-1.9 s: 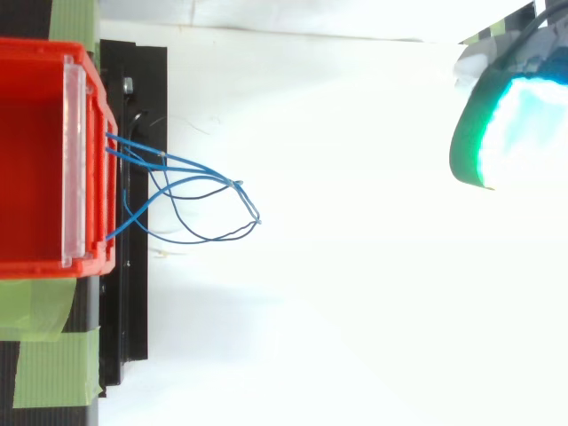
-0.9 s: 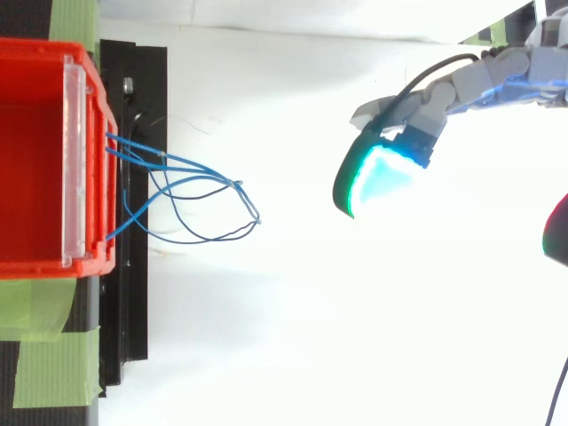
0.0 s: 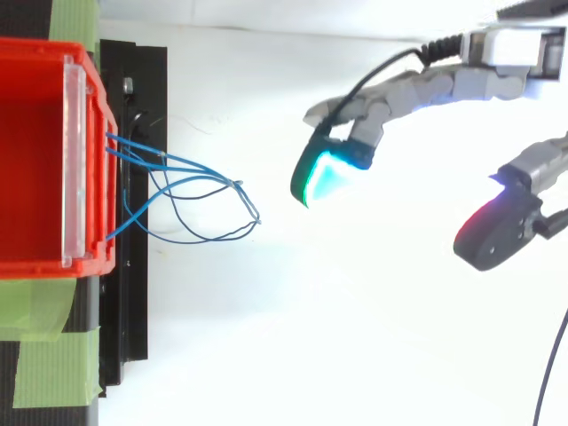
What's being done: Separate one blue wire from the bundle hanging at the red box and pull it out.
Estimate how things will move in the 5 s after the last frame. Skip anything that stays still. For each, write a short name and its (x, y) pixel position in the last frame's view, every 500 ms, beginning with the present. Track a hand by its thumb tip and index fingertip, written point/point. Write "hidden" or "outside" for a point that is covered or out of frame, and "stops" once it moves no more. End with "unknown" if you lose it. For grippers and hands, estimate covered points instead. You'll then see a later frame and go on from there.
robot hand: (460, 256)/(311, 202) (395, 170)/(268, 121) (348, 185)/(230, 136) (309, 206)/(199, 160) (282, 236)/(180, 199) (274, 241)/(175, 210) (273, 240)/(176, 215) (281, 242)/(186, 222) (282, 243)/(187, 222) (281, 243)/(193, 225) (279, 241)/(197, 224)

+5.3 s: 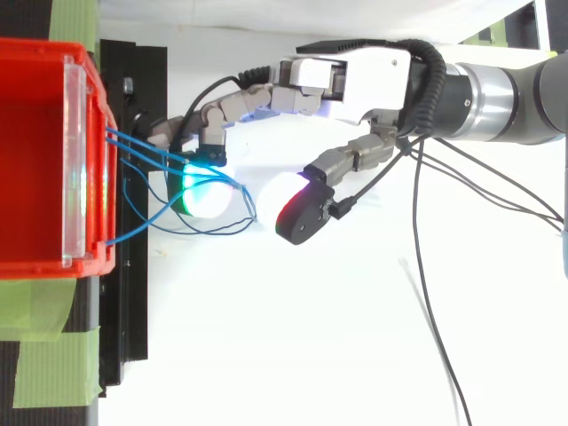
blue wire with tape mark: (186, 184) (187, 185) (191, 190) (187, 193) (184, 196) stops
blue wire: (176, 176) (177, 177) (179, 181) (176, 185) stops
blue wire: (187, 205) (188, 206) (192, 210) (187, 214) (183, 217) stops
robot hand: (277, 233)/(195, 216) (276, 214)/(209, 195) (270, 221)/(217, 200) (261, 238)/(210, 214) (253, 249)/(202, 225) (246, 255)/(194, 232) (246, 256)/(194, 234) (248, 247)/(197, 226) stops

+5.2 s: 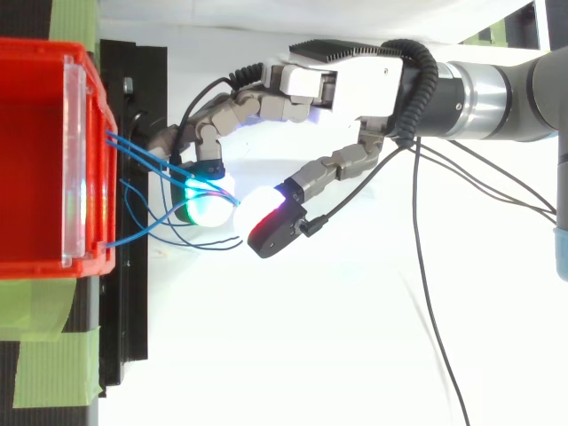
blue wire with tape mark: (182, 193) (182, 192) (183, 190) (186, 193) (198, 196) (212, 199) (224, 211) (250, 223) (262, 215) (260, 202) (260, 194)
blue wire: (172, 187) (172, 185) (171, 182) (174, 185) (185, 192) (198, 198) (208, 207) (232, 219) (243, 220) (237, 211) (238, 204)
blue wire: (181, 215) (182, 213) (181, 212) (182, 217) (190, 221) (200, 223) (216, 240) (231, 243) (236, 234) (234, 225) (234, 219)
robot hand: (247, 246)/(200, 225) (248, 244)/(200, 222) (246, 240)/(201, 219) (246, 237)/(204, 219) (253, 241)/(213, 226) (263, 246)/(224, 234) (272, 252)/(236, 253) (274, 254)/(246, 273) (272, 253)/(250, 279) (272, 254)/(251, 280) (277, 255)/(256, 278)

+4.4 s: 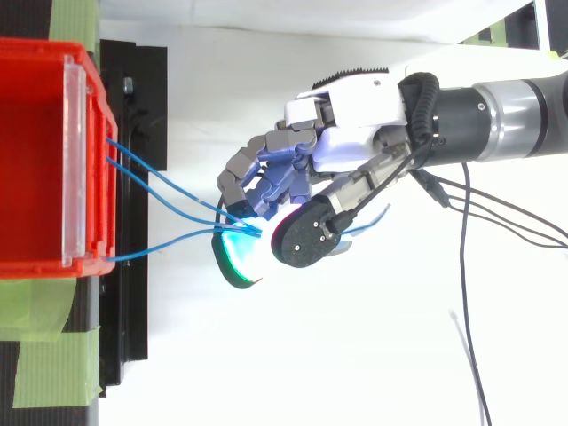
blue wire with tape mark: (261, 203) (257, 195) (272, 190) (285, 181) (291, 160) (293, 154) (295, 150) (292, 132) (289, 114) (291, 109) (287, 112)
blue wire: (238, 212) (235, 206) (250, 196) (263, 184) (266, 169) (269, 163) (272, 160) (269, 129) (266, 99) (265, 87) (266, 89)
blue wire: (234, 225) (232, 222) (246, 209) (259, 196) (264, 185) (268, 178) (271, 174) (263, 144) (256, 115) (256, 105) (255, 106)
robot hand: (272, 254)/(250, 280) (272, 256)/(252, 280) (300, 254)/(272, 269) (322, 250)/(289, 253) (318, 238)/(295, 225) (334, 241)/(302, 218) (345, 240)/(307, 214) (326, 189)/(293, 167) (308, 139)/(280, 119) (298, 121)/(275, 102) (302, 141)/(277, 103)

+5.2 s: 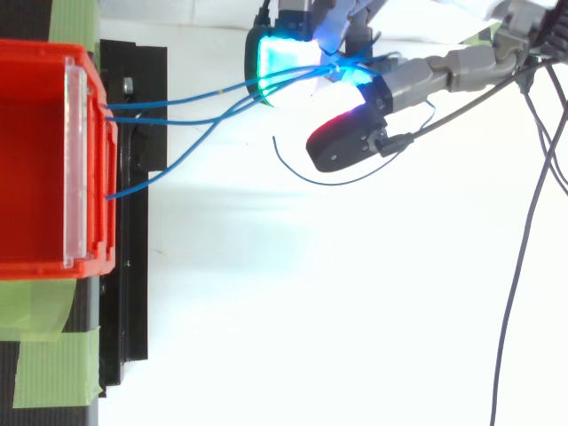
blue wire with tape mark: (283, 113) (289, 108) (297, 107) (292, 108) (280, 111) (267, 114) (272, 119) (286, 129) (286, 134) (268, 133) (195, 233)
blue wire: (267, 90) (269, 90) (269, 92) (269, 95) (271, 97) (272, 99) (272, 101) (271, 101) (271, 103) stops
blue wire: (254, 106) (258, 108) (258, 111) (257, 114) (255, 116) (253, 118) (255, 122) (261, 123) (261, 126) (256, 129) (255, 127)
robot hand: (305, 154)/(278, 104) (304, 126)/(280, 106) (298, 121)/(280, 107) (299, 132)/(279, 110) (303, 148)/(276, 111) (307, 164)/(273, 112) (308, 155)/(276, 114) (303, 138)/(279, 114) (302, 141)/(280, 118) (309, 159)/(280, 125) (304, 159)/(279, 127)

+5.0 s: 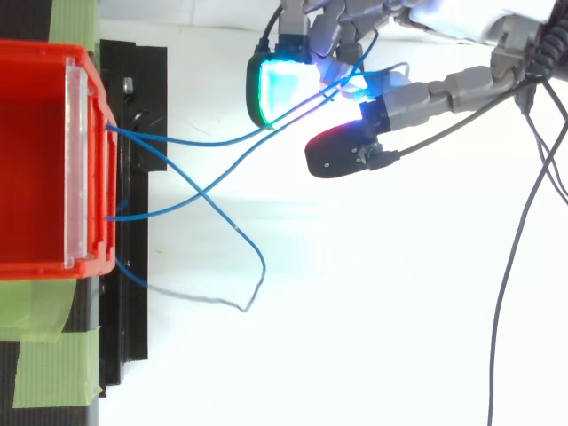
blue wire with tape mark: (195, 233) (215, 195) (205, 223) (202, 222) (200, 213) (199, 208) (199, 207) (201, 207) (203, 208) (203, 211) (195, 207)
blue wire: (270, 106) (274, 110) (275, 110) (276, 112) (277, 114) (273, 117) (274, 119) (276, 121) (277, 123) (277, 127) (270, 125)
blue wire: (255, 127) (259, 130) (267, 130) (267, 128) (266, 125) (265, 129) stops
robot hand: (304, 159)/(279, 127) (317, 174)/(281, 130) (311, 157)/(286, 133) (308, 157)/(286, 135) (307, 161)/(285, 136) (306, 169)/(281, 134) (310, 166)/(280, 133) (311, 166)/(282, 134) (311, 168)/(284, 136) (310, 170)/(286, 140) (306, 168)/(281, 140)

